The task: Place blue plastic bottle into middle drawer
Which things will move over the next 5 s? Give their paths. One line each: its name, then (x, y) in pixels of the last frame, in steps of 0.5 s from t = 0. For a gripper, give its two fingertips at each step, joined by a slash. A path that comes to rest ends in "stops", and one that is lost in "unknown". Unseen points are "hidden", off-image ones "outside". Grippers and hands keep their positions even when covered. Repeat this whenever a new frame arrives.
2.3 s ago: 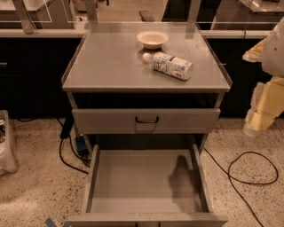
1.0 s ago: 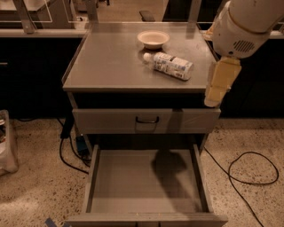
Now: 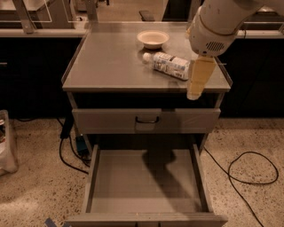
robot gripper with yellow fingers: (192, 97)/(191, 84) (184, 92)/(184, 78) (177, 86)/(177, 72) (176, 83)/(176, 69) (176, 83)/(177, 68) (169, 81)/(169, 67) (164, 82)/(164, 66) (163, 82)/(164, 65) (162, 78)/(164, 66) (163, 76)/(165, 67) (163, 76)/(165, 68)

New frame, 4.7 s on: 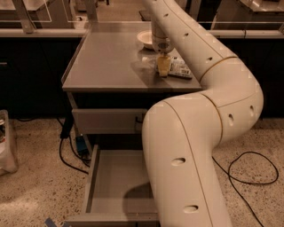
clear plastic bottle with white cap: (169, 66) (169, 66) (169, 66) (170, 62) (174, 57) (182, 62) (187, 70) (183, 74) (183, 80) (185, 91) (186, 94)
robot gripper with yellow fingers: (163, 76)/(165, 68) (163, 76)/(165, 68) (163, 75)/(165, 67) (163, 71)/(165, 64) (166, 68)/(169, 60) (173, 73)/(175, 65) (177, 82)/(180, 73) (174, 84)/(176, 76) (173, 90)/(176, 82) (174, 102)/(177, 93) (174, 106)/(177, 97)

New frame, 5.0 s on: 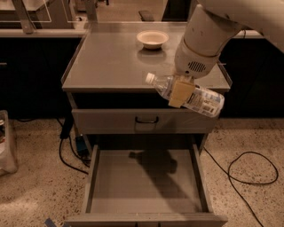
clear plastic bottle with white cap: (186, 94) (187, 102) (189, 121) (189, 140) (188, 144) (182, 150) (171, 158) (162, 166) (160, 175) (158, 183) (154, 188)
robot gripper with yellow fingers: (174, 106)/(177, 97) (175, 113)/(178, 104) (177, 131)/(180, 122) (178, 149)/(181, 140) (177, 153)/(181, 144) (172, 159)/(176, 150) (162, 166)/(166, 158) (154, 173)/(157, 165) (152, 181)/(156, 173) (151, 189)/(154, 181) (147, 194)/(151, 186)

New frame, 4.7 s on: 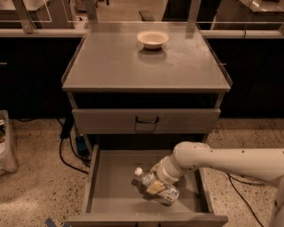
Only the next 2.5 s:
clear plastic bottle with white cap: (158, 186) (152, 189) (147, 192) stops
robot gripper with yellow fingers: (150, 192)/(154, 184) (145, 195)/(149, 187) (140, 198)/(144, 190) stops

